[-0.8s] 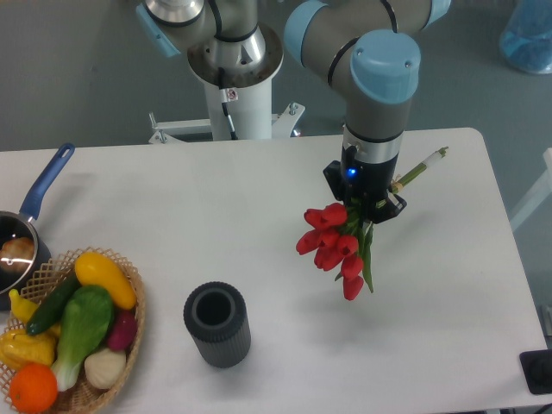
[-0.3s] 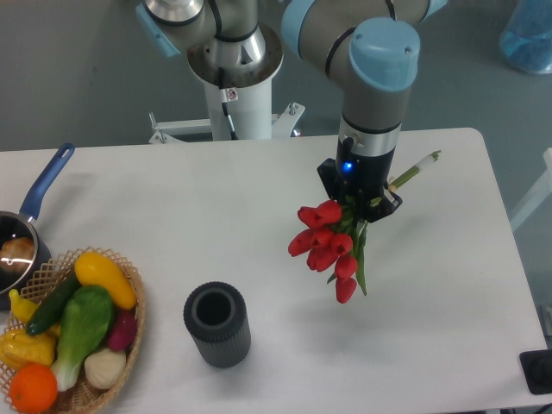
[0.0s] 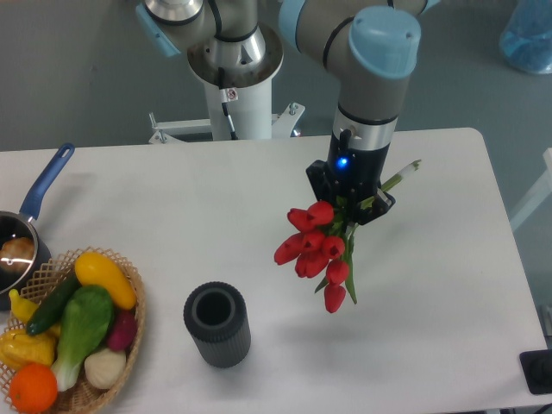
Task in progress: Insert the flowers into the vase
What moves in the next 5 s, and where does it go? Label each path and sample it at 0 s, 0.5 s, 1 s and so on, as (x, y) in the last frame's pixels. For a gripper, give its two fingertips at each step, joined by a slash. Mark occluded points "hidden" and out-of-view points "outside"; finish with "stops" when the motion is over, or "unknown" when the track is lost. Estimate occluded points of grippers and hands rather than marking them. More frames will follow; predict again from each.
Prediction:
red tulip bouquet: (329, 236) (285, 248) (247, 257) (237, 256) (249, 269) (239, 275) (226, 261) (214, 248) (194, 247) (182, 258) (184, 275)
gripper: (339, 230)/(339, 230) (303, 240)/(303, 240) (243, 251)/(243, 251) (239, 259)/(239, 259) (261, 270)/(261, 270) (241, 273)/(241, 272) (240, 260)/(237, 258) (228, 254)/(225, 250) (189, 248)/(187, 244) (189, 269)/(186, 266) (189, 282)/(187, 279)

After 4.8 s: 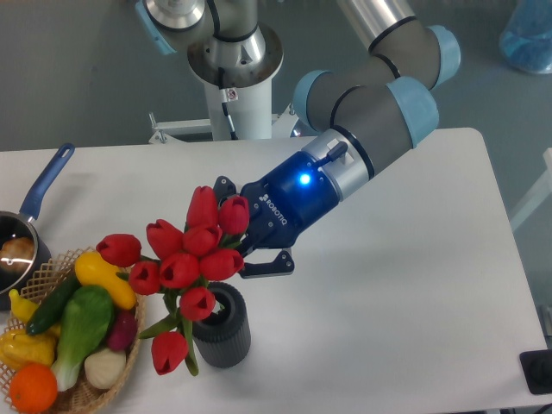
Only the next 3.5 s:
red tulip bouquet: (184, 269) (183, 282) (183, 296) (189, 311) (191, 316) (190, 311) (210, 308) (211, 308)
gripper: (191, 278)/(189, 274) (182, 288)/(179, 284) (186, 294)/(183, 291) (198, 317)/(196, 314) (198, 312)/(195, 309) (207, 320)/(189, 296) (234, 329)/(197, 284) (270, 312)/(228, 270)

